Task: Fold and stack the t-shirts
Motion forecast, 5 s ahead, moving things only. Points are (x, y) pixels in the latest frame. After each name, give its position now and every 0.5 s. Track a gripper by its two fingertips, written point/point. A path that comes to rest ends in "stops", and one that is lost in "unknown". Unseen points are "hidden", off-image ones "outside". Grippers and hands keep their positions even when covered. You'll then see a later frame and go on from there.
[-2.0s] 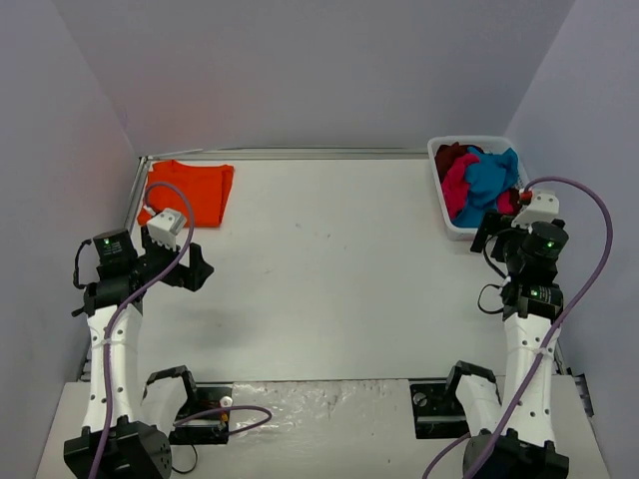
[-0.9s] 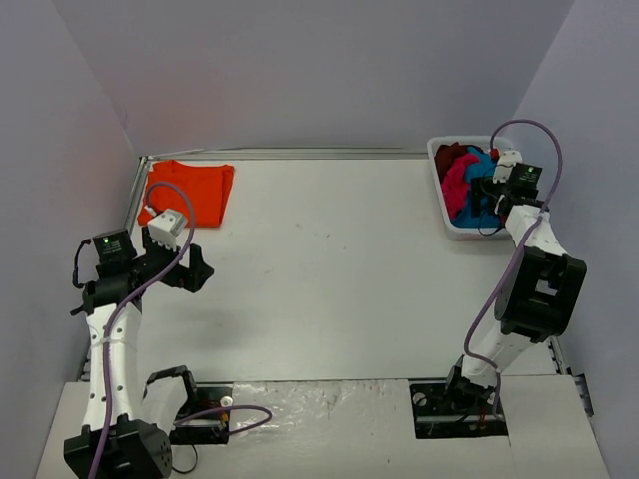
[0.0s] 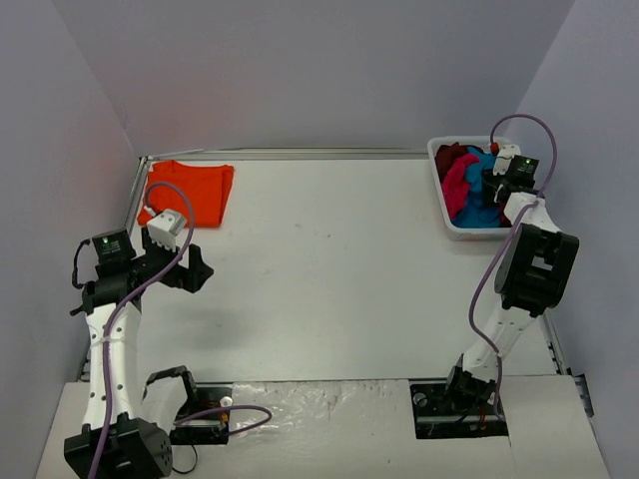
teal t-shirt: (486, 186) (485, 187) (485, 187) (472, 195) (400, 255) (366, 282) (366, 282) (367, 282) (371, 277) (373, 274) (371, 269)
robot's left gripper: (182, 257)/(212, 270) (182, 257)/(212, 270) (182, 257)/(213, 270) (182, 257)/(213, 270) (182, 257)/(213, 270) (187, 257)/(216, 270) (268, 236)/(283, 260) (340, 278)/(348, 287) (367, 265)/(376, 272) (372, 269)/(379, 273) (374, 257)/(376, 259)
robot's right gripper: (488, 199)/(504, 198) (493, 197)/(495, 197) (500, 171)/(503, 171) (476, 148)/(479, 147) (417, 190)/(448, 158) (407, 240)/(430, 216) (409, 268)/(434, 247) (427, 259)/(459, 245) stops

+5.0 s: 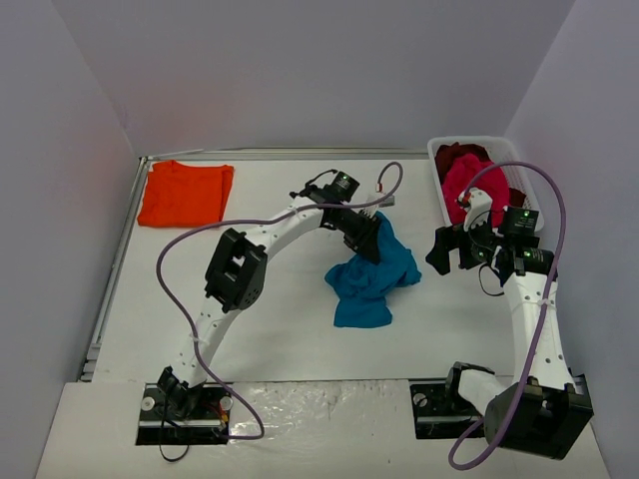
teal t-shirt: (372, 271) (345, 228) (306, 220) (342, 211) (328, 279) (314, 303) (310, 307) (322, 297) (381, 242) (382, 245) (381, 250)
robot's left gripper: (377, 261)/(379, 263) (348, 199)/(350, 204) (309, 185)/(312, 190) (334, 173)/(337, 177) (253, 188)/(259, 196) (212, 215)/(221, 224) (210, 216)/(220, 227) (221, 233)/(225, 251) (227, 217)/(230, 239) (218, 214)/(238, 231) (247, 214)/(256, 221)
robot's right gripper: (427, 257)/(458, 244) (427, 258)/(459, 244) (415, 261)/(444, 245) (403, 265)/(427, 251) (409, 264)/(434, 251) (396, 261)/(418, 247) (359, 297)/(370, 285) (364, 288)/(366, 287) (397, 203)/(399, 202) (401, 206)/(403, 205) (400, 215)/(402, 213)

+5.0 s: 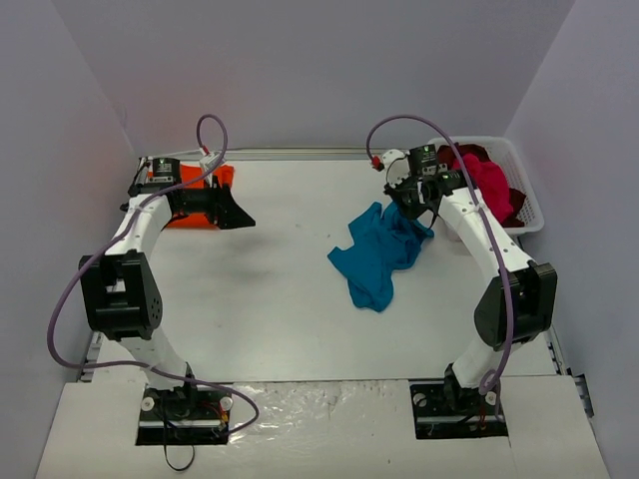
robot's left gripper: (245, 214)/(255, 221) (273, 217)/(275, 221) (272, 212)/(274, 217) (270, 207)/(271, 219) (257, 205)/(262, 230) (237, 207)/(257, 231) (249, 229)/(268, 242) (295, 264)/(309, 264) (327, 259)/(337, 257) (344, 263)/(349, 263) (350, 269)/(351, 269)
robot's right gripper: (401, 214)/(402, 213) (400, 220)/(401, 219) (400, 222)/(402, 221) (400, 225)/(402, 223) (401, 226)/(403, 225) (401, 227)/(403, 226) (410, 222)/(412, 221) (419, 220)/(421, 219) stops

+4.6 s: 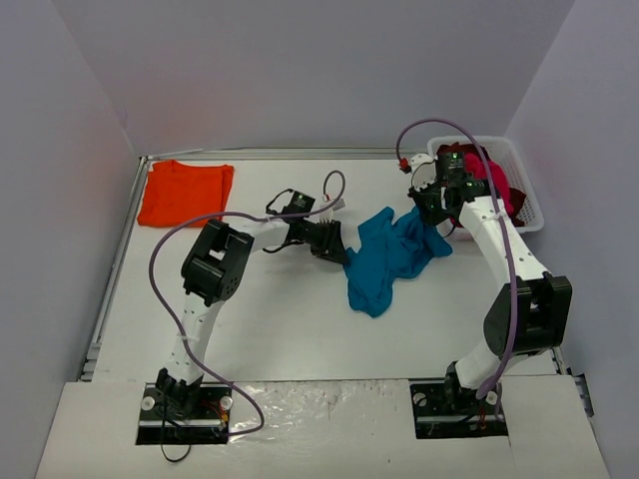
teal t-shirt: (391, 254) (377, 246) (363, 237) (352, 227) (342, 237) (333, 253) stops
robot's left gripper: (345, 264)/(349, 264) (349, 269)/(350, 269) (273, 207)/(274, 207) (218, 185)/(220, 186) (231, 250)/(240, 266) (243, 238)/(253, 261) (266, 200)/(271, 224) (273, 203)/(276, 225) (275, 183)/(284, 206) (283, 192)/(288, 207) (285, 204)/(286, 205)
robot's right gripper: (423, 220)/(425, 219) (423, 220)/(425, 219) (427, 207)/(429, 206) (436, 193)/(438, 192) (430, 225)/(436, 222) (426, 229)/(436, 223) (424, 246)/(438, 237) (427, 253)/(442, 246) (427, 257)/(442, 250) stops

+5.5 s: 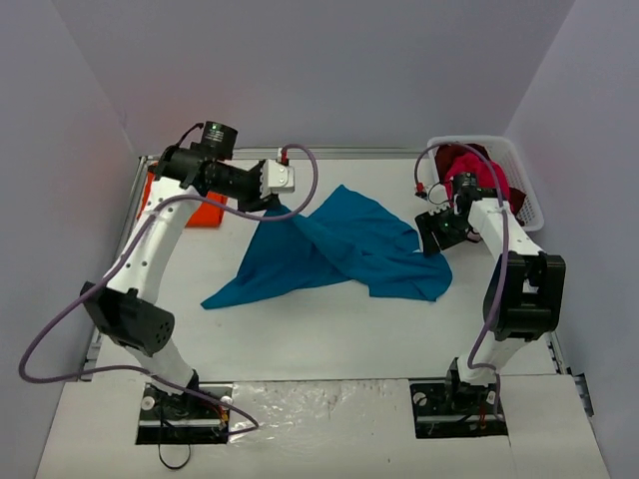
teal t-shirt: (329, 250) (329, 267) stops
robot's left gripper: (281, 208)/(281, 210) (305, 313)/(294, 327) (318, 290)/(303, 319) (259, 233)/(267, 255) (210, 242)/(224, 259) (202, 256)/(218, 270) (197, 259)/(214, 271) (198, 264)/(216, 273) (195, 269)/(206, 278) (193, 297)/(202, 304) (206, 310)/(211, 313)
robot's right gripper: (426, 255)/(440, 249) (422, 250)/(436, 243) (411, 219)/(426, 210) (380, 211)/(391, 207) (368, 203)/(378, 201) (363, 203)/(370, 204) (351, 209)/(355, 210) stops

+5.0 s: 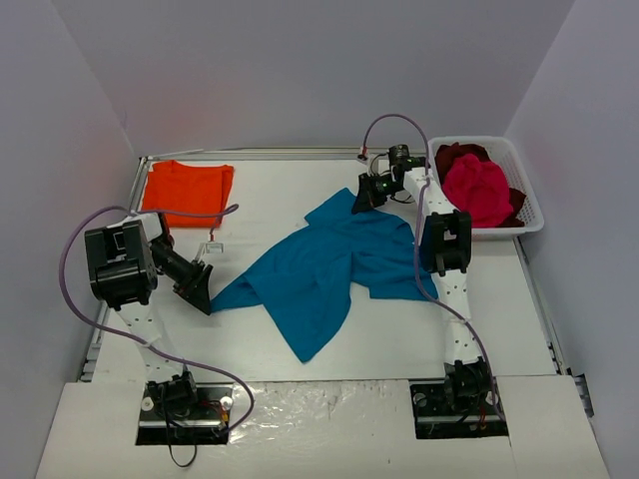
teal t-shirt: (327, 269) (327, 269) (327, 269) (329, 270) (342, 244) (334, 249) (332, 258) (332, 267) stops
robot's left gripper: (206, 310)/(211, 313) (207, 317)/(210, 318) (209, 317)/(211, 317) (209, 310)/(209, 310) (185, 240)/(186, 241) (177, 244)/(178, 245) (195, 280)/(196, 280) (213, 300)/(215, 304) (209, 311)/(215, 322) (215, 313)/(221, 327) (217, 311)/(221, 320)
robot's right gripper: (351, 214)/(352, 214) (351, 214)/(352, 214) (352, 215)/(353, 214) (355, 215)/(356, 215) (389, 186)/(390, 186) (406, 190)/(407, 190) (405, 237)/(406, 237) (409, 255)/(412, 253) (406, 263)/(408, 261) stops

